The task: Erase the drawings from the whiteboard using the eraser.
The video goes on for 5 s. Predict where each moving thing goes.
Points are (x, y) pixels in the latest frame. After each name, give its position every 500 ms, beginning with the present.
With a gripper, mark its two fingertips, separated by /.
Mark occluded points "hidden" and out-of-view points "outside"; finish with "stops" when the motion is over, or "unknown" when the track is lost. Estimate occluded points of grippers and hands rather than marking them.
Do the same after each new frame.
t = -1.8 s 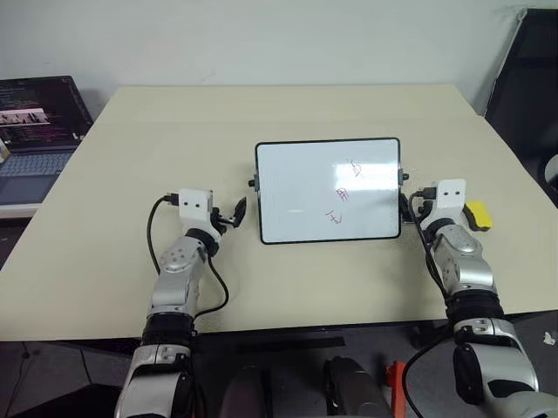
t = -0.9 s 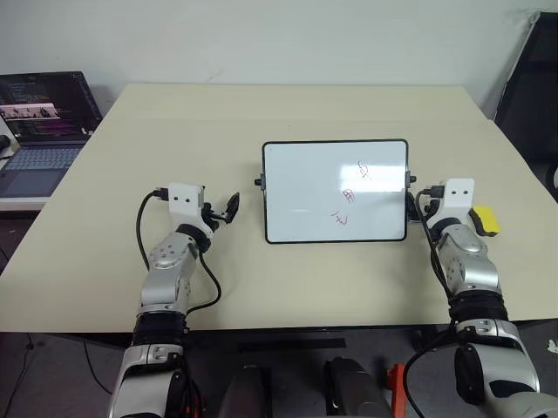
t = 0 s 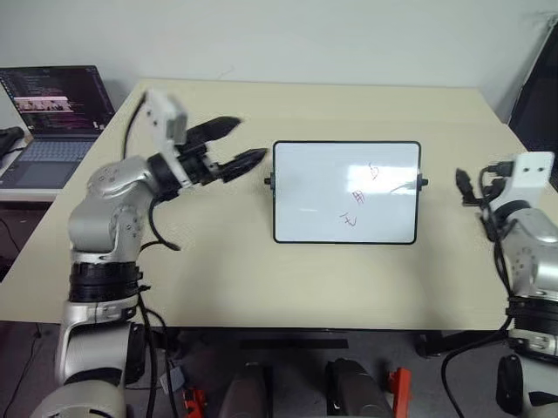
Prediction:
yellow and black eraser: (495, 227) (489, 222) (489, 222) (489, 221) (449, 199) (382, 164) (379, 159) (377, 170) (367, 172) (356, 175) (354, 171)
left gripper: (242, 120)/(268, 150) (344, 185)/(361, 219) (345, 192)/(362, 226) (345, 199)/(363, 233) (319, 198)/(337, 230) (276, 193)/(294, 225) (267, 196)/(286, 227) (267, 195)/(287, 226) (269, 193)/(289, 224) (271, 192)/(291, 223) (274, 192)/(294, 223)
right gripper: (459, 169)/(508, 164) (487, 195)/(532, 184) (483, 206)/(519, 195) (479, 216)/(506, 207) (441, 199)/(461, 189) (376, 169)/(393, 158) (375, 165)/(389, 154) (372, 176)/(386, 165) (362, 178)/(377, 167) (352, 181)/(366, 170) (350, 179)/(364, 167)

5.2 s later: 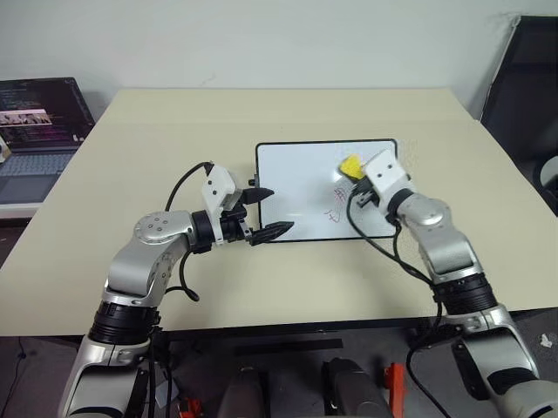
yellow and black eraser: (353, 170) (371, 162) (409, 136) (431, 176) (412, 180) (374, 174) (366, 181) (359, 190) (371, 187) (435, 182) (434, 196)
left gripper: (275, 192)/(295, 223) (276, 192)/(296, 223) (266, 187)/(285, 219) (264, 183)/(282, 217) (266, 183)/(284, 218) (269, 185)/(288, 219) (271, 186)/(289, 220) stops
right gripper: (350, 178)/(364, 165) (367, 170)/(382, 158) (406, 146)/(419, 130) (427, 184)/(439, 168) (409, 188)/(420, 173) (371, 181)/(383, 169) (363, 188)/(375, 175) (355, 197)/(367, 184) (367, 193)/(379, 181) (429, 191)/(440, 174) (429, 204)/(439, 188)

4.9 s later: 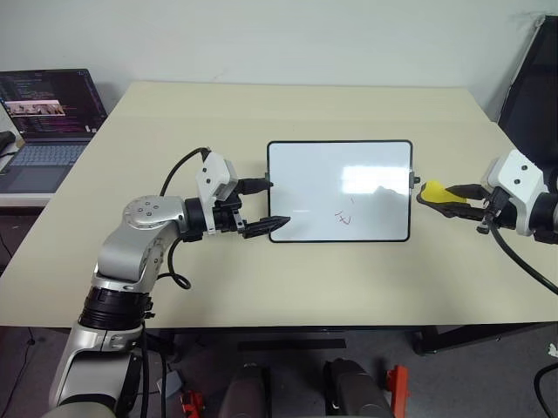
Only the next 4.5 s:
yellow and black eraser: (440, 198) (409, 190) (377, 183) (365, 182) (359, 184) (366, 186) (432, 196) (484, 217) (488, 239) hidden
left gripper: (274, 184)/(291, 218) (273, 185)/(290, 219) (273, 186)/(290, 220) (272, 187)/(289, 222) (272, 188)/(289, 222) (276, 188)/(293, 222) (290, 190)/(306, 225) (303, 192)/(317, 227) (298, 190)/(314, 226) (175, 138)/(214, 152)
right gripper: (435, 206)/(445, 189) (404, 198)/(415, 183) (372, 190)/(386, 177) (361, 189)/(375, 176) (355, 191)/(368, 178) (363, 193)/(376, 181) (428, 201)/(442, 191) (479, 220)/(495, 212) (477, 238)/(503, 219) (442, 197)/(486, 191)

